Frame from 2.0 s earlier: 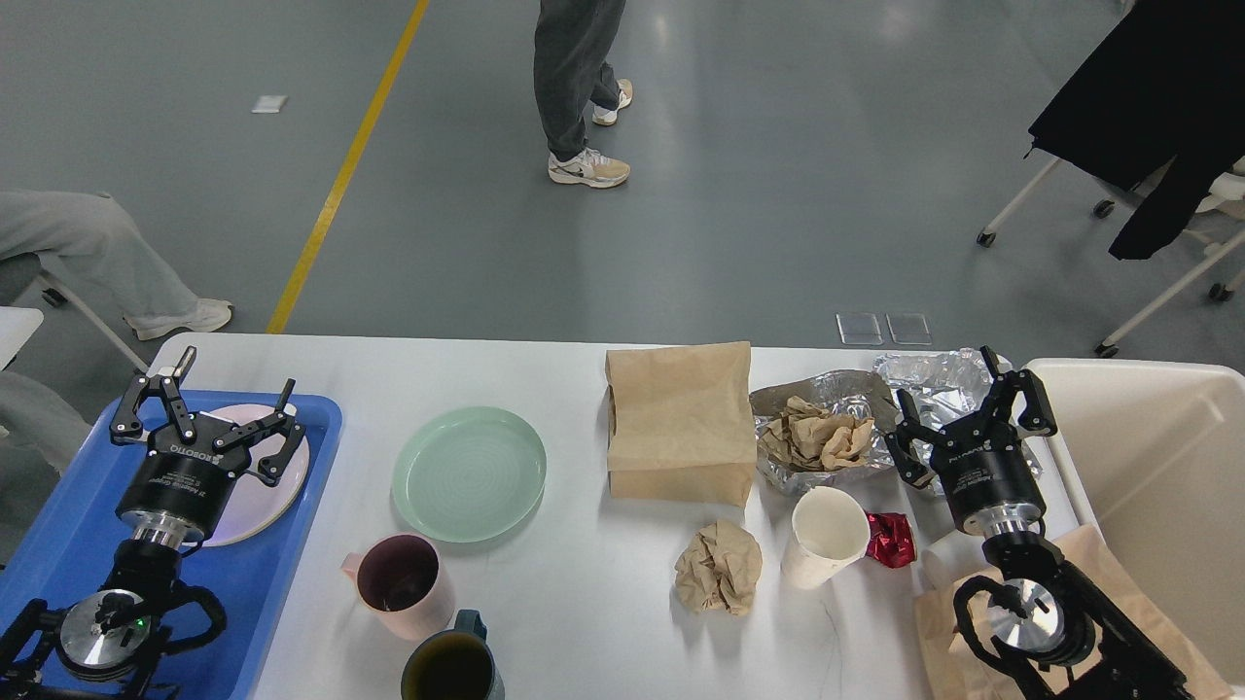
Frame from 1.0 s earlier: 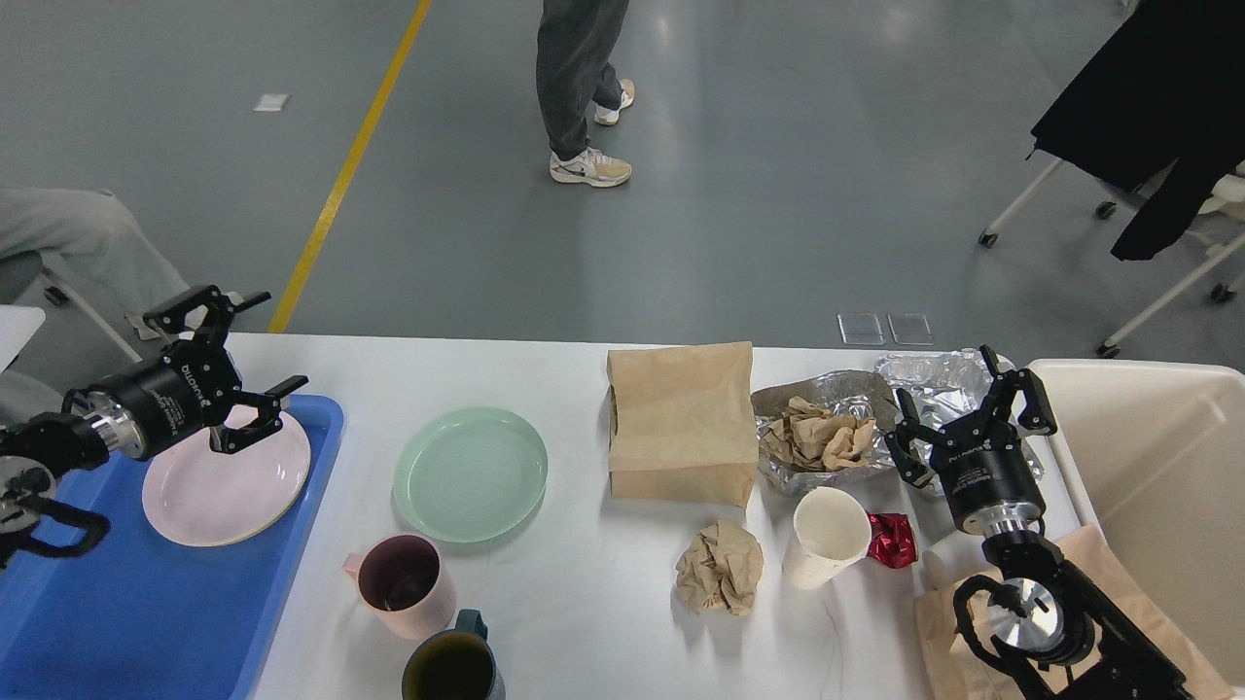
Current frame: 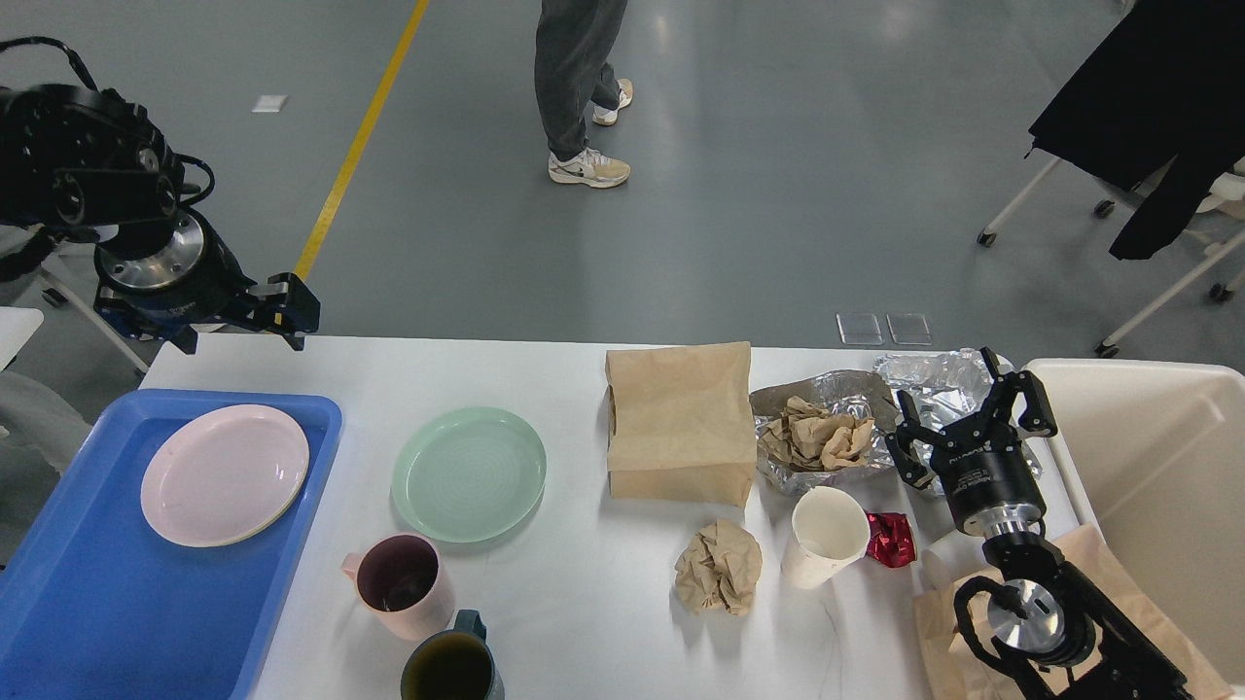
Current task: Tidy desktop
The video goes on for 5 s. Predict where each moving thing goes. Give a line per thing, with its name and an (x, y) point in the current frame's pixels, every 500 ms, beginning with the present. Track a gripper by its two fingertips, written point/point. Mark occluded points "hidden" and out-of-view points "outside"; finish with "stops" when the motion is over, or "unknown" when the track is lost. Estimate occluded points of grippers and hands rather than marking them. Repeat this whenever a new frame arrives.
pink mug: (403, 585) (403, 585) (403, 585) (403, 585) (403, 585) (403, 585) (403, 585) (385, 573) (366, 559) (284, 482) (154, 458)
robot's left gripper: (297, 346)/(200, 349) (326, 386)/(217, 381) (356, 412)/(230, 409) (357, 497)/(248, 500) (369, 550)/(280, 573) (395, 577)/(313, 600) (397, 589)/(361, 600) (368, 602)/(368, 602) (344, 587)/(344, 587) (245, 495)/(245, 495) (102, 462)/(102, 462)

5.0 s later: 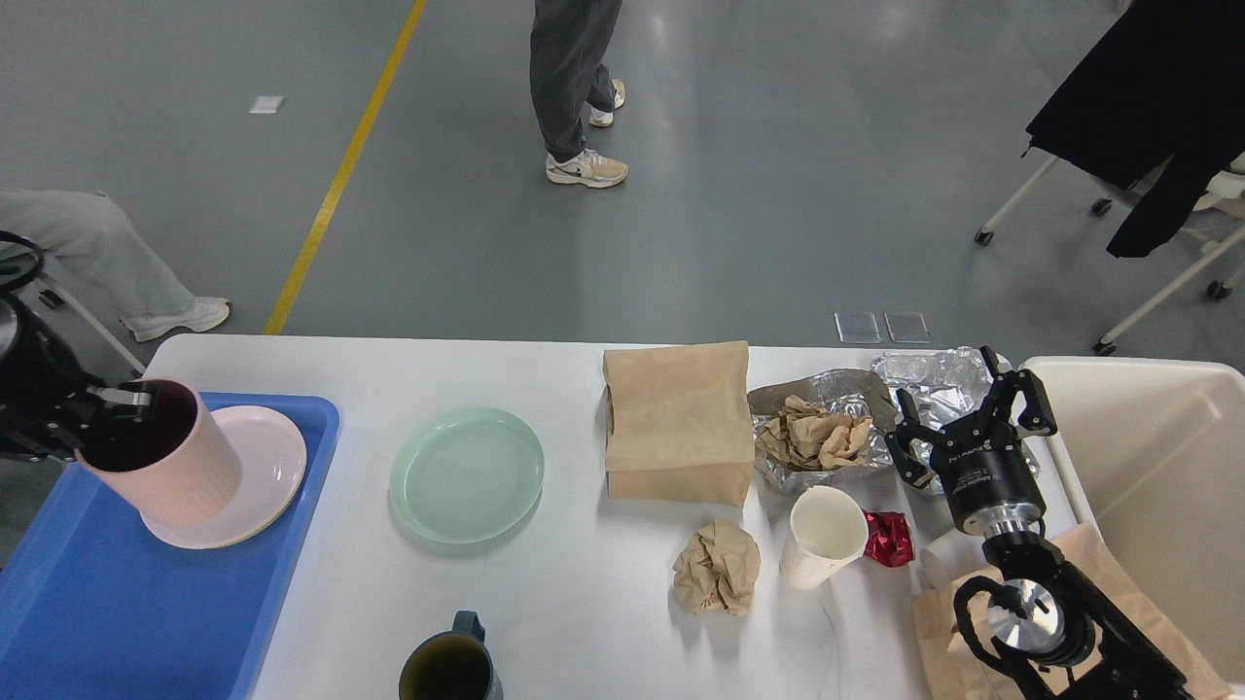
pink mug: (161, 453) (3, 544) (30, 571) (39, 589) (55, 605) stops
robot's left gripper: (115, 461)/(115, 461) outside outside outside (30, 578)/outside (28, 592)/outside (40, 512)/outside (309, 349)/(199, 369) (427, 391)/(315, 403) (417, 534)/(320, 545) (439, 666)/(356, 663)

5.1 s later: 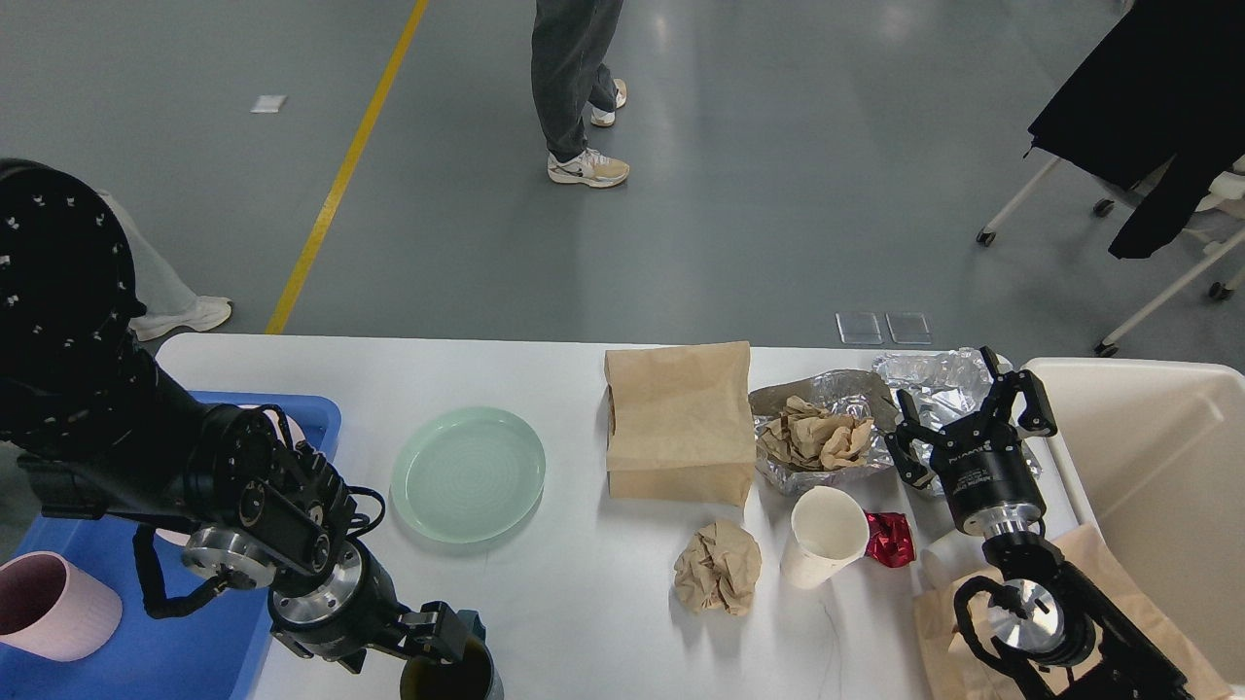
dark teal mug: (451, 667) (451, 667) (446, 664) (418, 630) (359, 558) (289, 496) (143, 596) (155, 618) (161, 627) (167, 637) (169, 640)
robot's left gripper: (445, 664)/(363, 661) (456, 683)/(381, 677) (436, 686)/(412, 684) (396, 669)/(396, 669) (323, 551)/(323, 551) (235, 504)/(235, 504) (91, 594)/(91, 594) (120, 636)/(111, 637) (176, 625)/(86, 645) (120, 578)/(14, 606) (230, 413)/(109, 422)

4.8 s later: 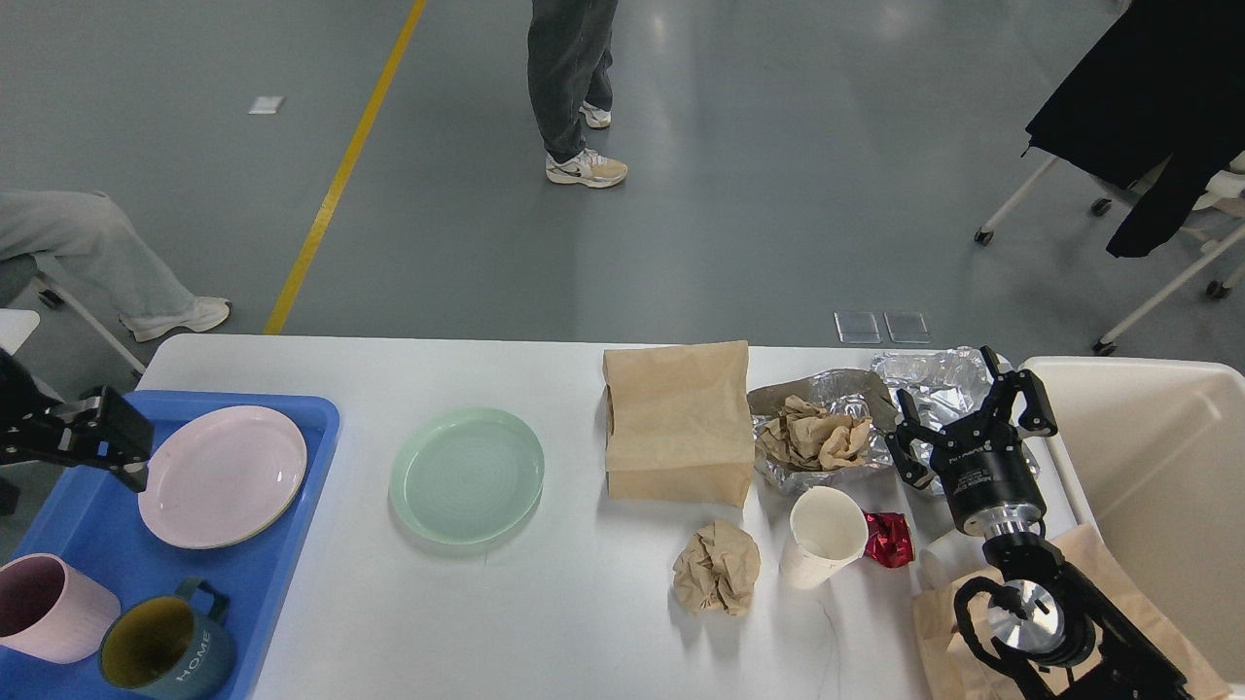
light green plate: (469, 474) (469, 474) (469, 474) (469, 474) (469, 474) (469, 474) (469, 474) (469, 474) (469, 474) (471, 471) (456, 435)
robot's left gripper: (135, 478)/(15, 497) (377, 392)/(255, 392) (398, 403)/(284, 400) (396, 419)/(297, 432) (433, 467)/(364, 522) (430, 477)/(387, 530) (419, 498)/(391, 539) (423, 513)/(409, 531) (418, 520)/(409, 533) (415, 528)/(415, 528) (418, 503)/(418, 503)

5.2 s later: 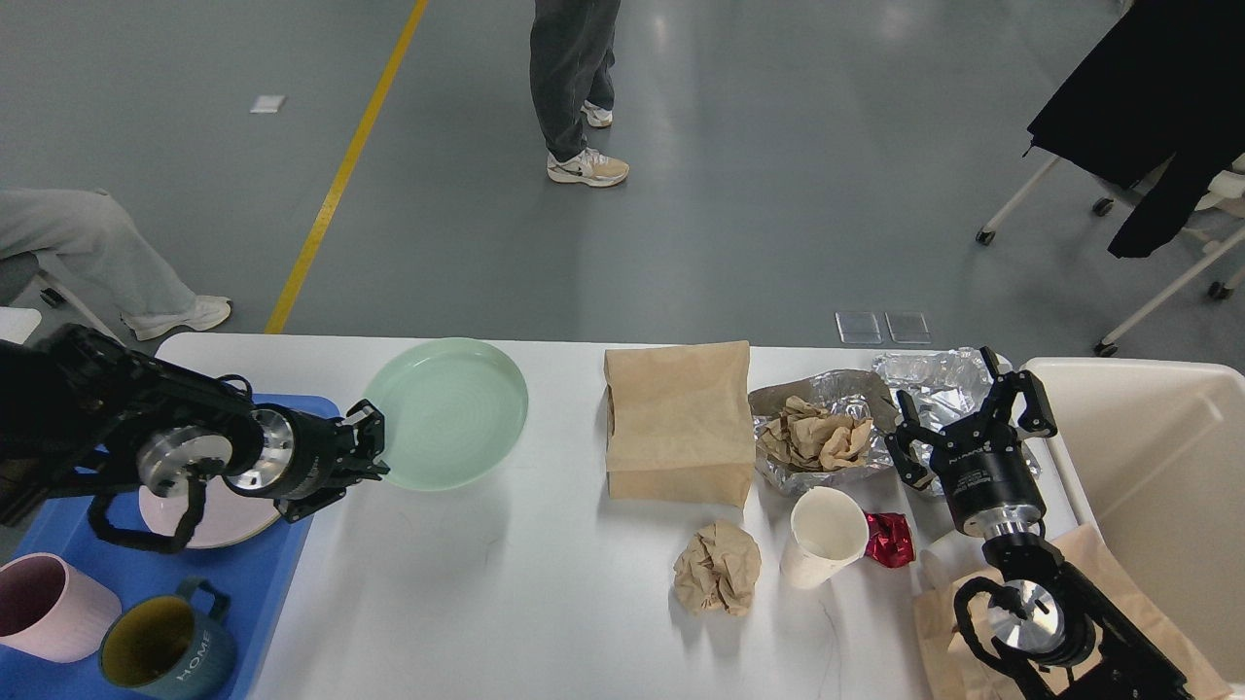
light green plate: (445, 414) (298, 371) (209, 384) (221, 426) (229, 459) stops
robot's left gripper: (383, 473)/(383, 473) (246, 412)/(246, 412) (90, 464)/(90, 464) (153, 501)/(153, 502) (165, 484)/(112, 544) (125, 308)/(101, 386) (141, 207)/(222, 261) (145, 259)/(241, 296) (90, 266)/(193, 286) (162, 325)/(254, 348) (171, 327)/(260, 351)

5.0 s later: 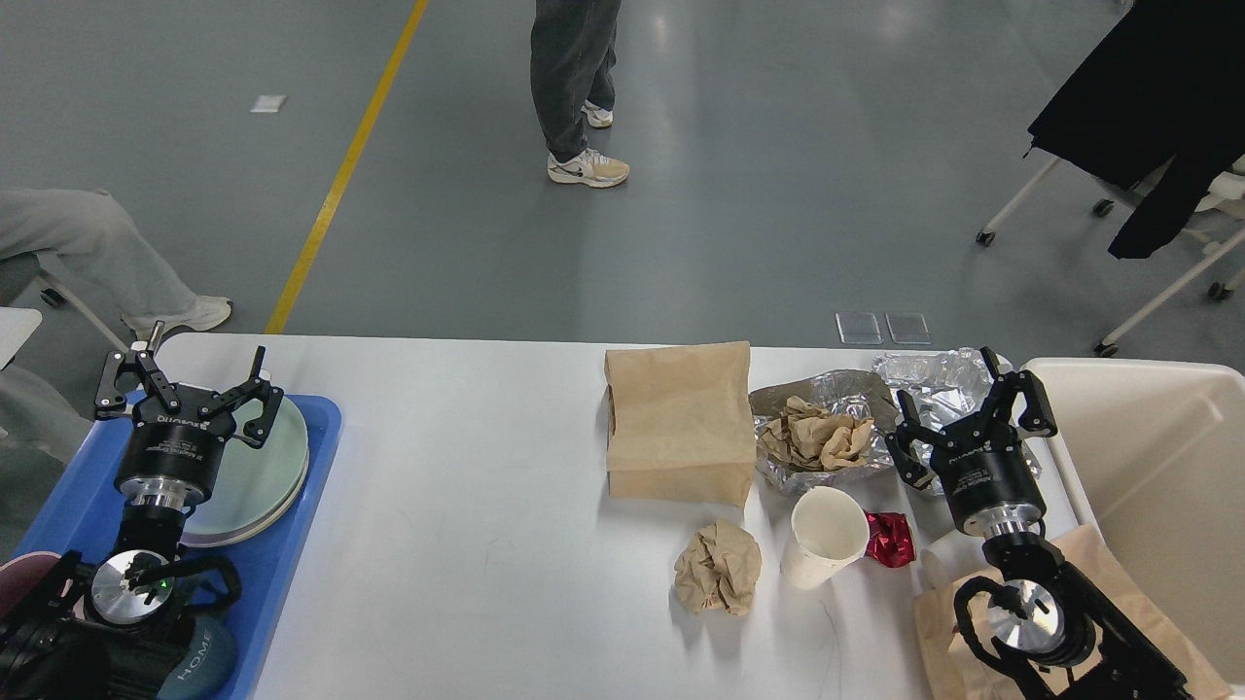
robot's right gripper: (975, 344)/(900, 383) (975, 343)/(900, 383) (975, 343)/(900, 383) (972, 307)/(900, 353) (980, 284)/(907, 331) (985, 286)/(915, 335) (990, 280)/(922, 333) (1012, 240)/(940, 294) (985, 230)/(934, 296) (972, 198)/(989, 267) (900, 246)/(987, 257)

